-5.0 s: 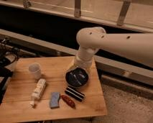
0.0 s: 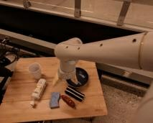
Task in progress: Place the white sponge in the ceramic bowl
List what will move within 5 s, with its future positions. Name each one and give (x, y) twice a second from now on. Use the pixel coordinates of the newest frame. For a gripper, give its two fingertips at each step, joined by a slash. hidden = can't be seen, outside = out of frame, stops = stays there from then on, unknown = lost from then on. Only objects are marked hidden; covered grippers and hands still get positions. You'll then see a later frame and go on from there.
robot's right gripper: (56, 86)/(76, 83) (49, 90)/(68, 84) (42, 89)/(61, 83) (45, 91)/(64, 85) (46, 93)/(64, 88) (46, 95)/(64, 89) (45, 97)/(63, 90) (45, 98)/(63, 92) (45, 100)/(63, 93) (45, 100)/(63, 94) (45, 101)/(63, 94)

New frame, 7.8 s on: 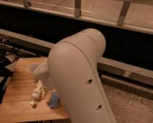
blue-gray sponge: (55, 100) (55, 99) (55, 99) (55, 98) (55, 97) (56, 95) (58, 92) (60, 89) (63, 86) (65, 83) (67, 80)
robot's right gripper: (45, 99)/(60, 90) (47, 99)/(63, 92) (49, 101)/(64, 94) (52, 98)/(61, 95) (55, 93)/(56, 93) (54, 92)/(56, 92) (50, 92)/(59, 88) (54, 84)/(55, 83) (62, 71)/(63, 71) (65, 71)/(66, 71) (72, 71)/(73, 71)

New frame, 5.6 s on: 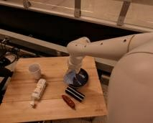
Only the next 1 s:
blue-gray sponge: (70, 77) (71, 74) (76, 67)
robot's right gripper: (70, 73)/(74, 73) (72, 69)/(74, 69) (77, 63)/(80, 63)

